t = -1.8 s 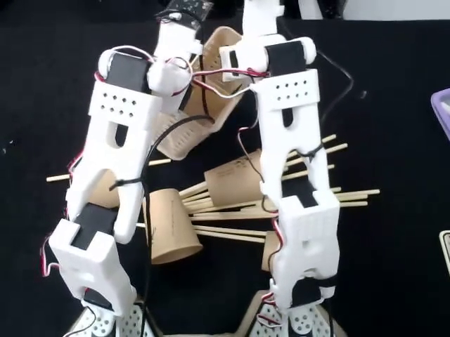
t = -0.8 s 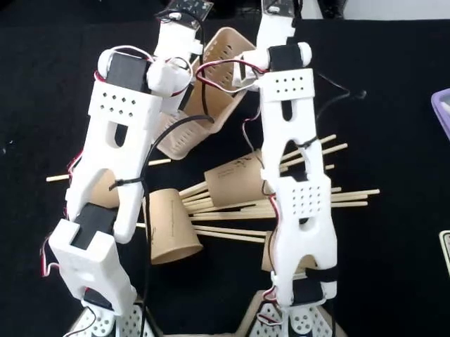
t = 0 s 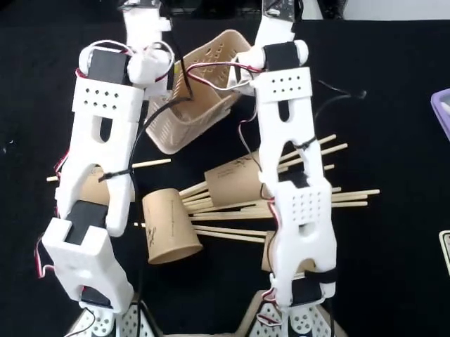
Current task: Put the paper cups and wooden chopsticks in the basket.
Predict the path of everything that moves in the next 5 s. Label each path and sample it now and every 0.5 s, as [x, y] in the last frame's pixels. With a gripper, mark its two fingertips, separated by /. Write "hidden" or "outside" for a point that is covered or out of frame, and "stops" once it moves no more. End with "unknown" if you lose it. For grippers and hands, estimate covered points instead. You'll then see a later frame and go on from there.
beige plastic basket: [199, 93] [199, 91] [191, 107] [187, 119] [183, 124] [209, 109] [211, 114] [211, 114] [211, 114] [210, 119] [203, 124]
brown paper cup: [240, 180] [240, 180] [242, 180] [257, 178] [267, 178] stops
left gripper: [170, 79]/[163, 79] [165, 72]/[158, 73] [149, 44]/[134, 46] [134, 66]/[120, 70] [117, 85]/[105, 87] [126, 131]/[115, 131] [133, 122]/[121, 125] [167, 107]/[156, 112] [184, 105]/[166, 111] [166, 94]/[159, 100] [154, 86]/[148, 91]
right gripper: [240, 76]/[249, 74] [238, 79]/[246, 77] [224, 98]/[232, 95] [216, 104]/[224, 100] [208, 103]/[217, 98] [210, 79]/[218, 74] [204, 84]/[212, 80] [204, 84]/[212, 80] [204, 84]/[212, 80] [200, 86]/[211, 80] [207, 93]/[223, 88]

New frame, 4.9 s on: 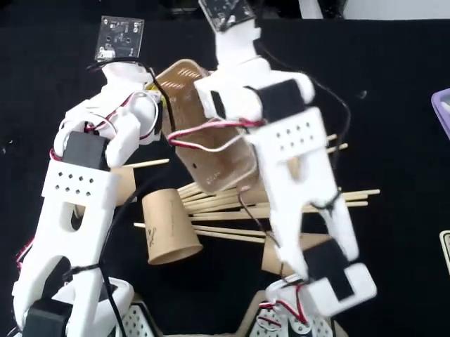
beige plastic basket: [205, 126] [193, 116] [191, 111] [193, 104] [192, 104] [189, 105] [188, 109] [189, 114] [195, 114] [200, 108] [200, 107]
left gripper: [157, 86]/[151, 91] [140, 85]/[135, 90] [134, 87]/[128, 91] [137, 93]/[131, 97] [141, 94]/[134, 96] [140, 91]/[133, 93] [139, 96]/[131, 98] [140, 104]/[132, 105] [146, 99]/[137, 101] [150, 77]/[135, 82] [156, 74]/[140, 81]
right gripper: [202, 86]/[219, 79] [223, 123]/[239, 127] [223, 136]/[243, 139] [240, 110]/[256, 110] [239, 94]/[250, 93] [238, 85]/[247, 85] [238, 88]/[247, 88] [239, 95]/[247, 95] [242, 91]/[252, 91] [247, 69]/[268, 68] [246, 76]/[265, 75]

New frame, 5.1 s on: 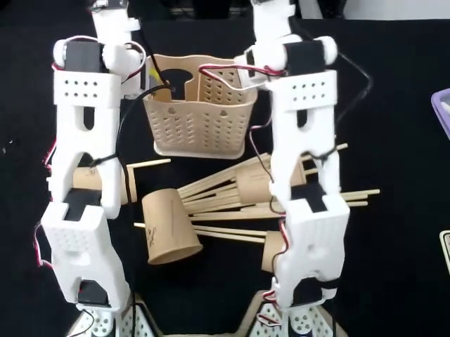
beige plastic basket: [200, 107] [194, 108] [193, 111] [193, 115] [193, 117] [194, 115] stops
brown paper cup: [271, 178] [271, 178] [271, 178] [271, 178] [271, 178] [271, 178] [271, 178] [271, 178] [271, 178] [265, 177] [256, 177]
left gripper: [157, 74]/[142, 81] [151, 82]/[143, 85] [149, 88]/[142, 90] [148, 93]/[141, 95] [143, 90]/[134, 92] [132, 77]/[119, 78] [121, 63]/[104, 65] [97, 149]/[84, 152] [98, 184]/[88, 187] [100, 189]/[92, 192] [101, 190]/[92, 192]
right gripper: [245, 79]/[263, 79] [243, 83]/[254, 83] [242, 88]/[251, 88] [242, 94]/[252, 94] [244, 90]/[257, 89] [250, 73]/[270, 71] [256, 56]/[283, 52] [274, 136]/[300, 133] [282, 172]/[306, 170] [277, 178]/[298, 174] [277, 179]/[293, 176]

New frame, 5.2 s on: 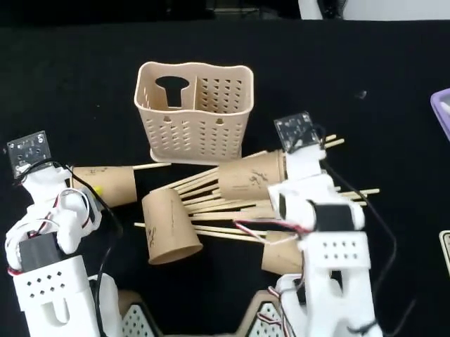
brown paper cup: [252, 177] [285, 167] [287, 167] [288, 168] [289, 166] [285, 148] [283, 137] [283, 137] [283, 136] [282, 136] [300, 139]
right gripper: [277, 180]/[292, 177] [292, 177]/[308, 176] [303, 175]/[326, 175] [297, 173]/[324, 172] [300, 170]/[326, 170] [301, 166]/[319, 167] [300, 162]/[320, 162] [296, 158]/[320, 158] [291, 156]/[313, 156] [286, 153]/[306, 153] [295, 149]/[312, 149]

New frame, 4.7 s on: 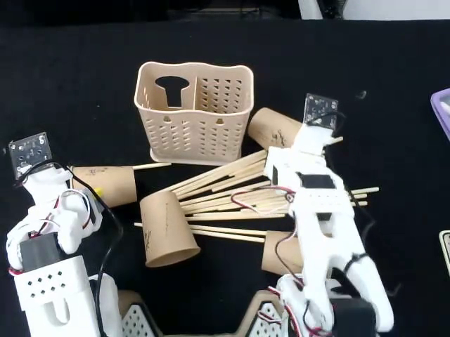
brown paper cup: [282, 136] [312, 142] [340, 133] [320, 70] [259, 57] [226, 61] [222, 81] [221, 91] stops
right gripper: [284, 152]/[304, 152] [303, 148]/[317, 148] [321, 129]/[332, 130] [288, 72]/[300, 70] [228, 63]/[239, 59] [199, 69]/[211, 64] [194, 75]/[212, 68] [224, 106]/[248, 105] [271, 165]/[298, 168] [306, 224]/[330, 224] [316, 233]/[342, 238]

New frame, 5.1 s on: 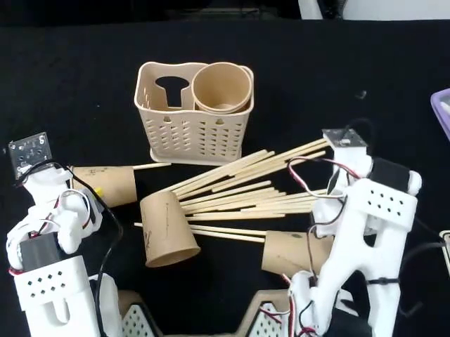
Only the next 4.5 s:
brown paper cup: [298, 255] [298, 255] [298, 255] [292, 255] [334, 229] [361, 177] [326, 88] [253, 54] [235, 55] [227, 75]
right gripper: [318, 234]/[345, 240] [309, 229]/[339, 234] [305, 229]/[333, 237] [304, 228]/[317, 234] [336, 199]/[345, 205] [361, 153]/[371, 158] [318, 84]/[329, 85] [239, 56]/[251, 56] [213, 65]/[226, 60] [204, 80]/[225, 71]

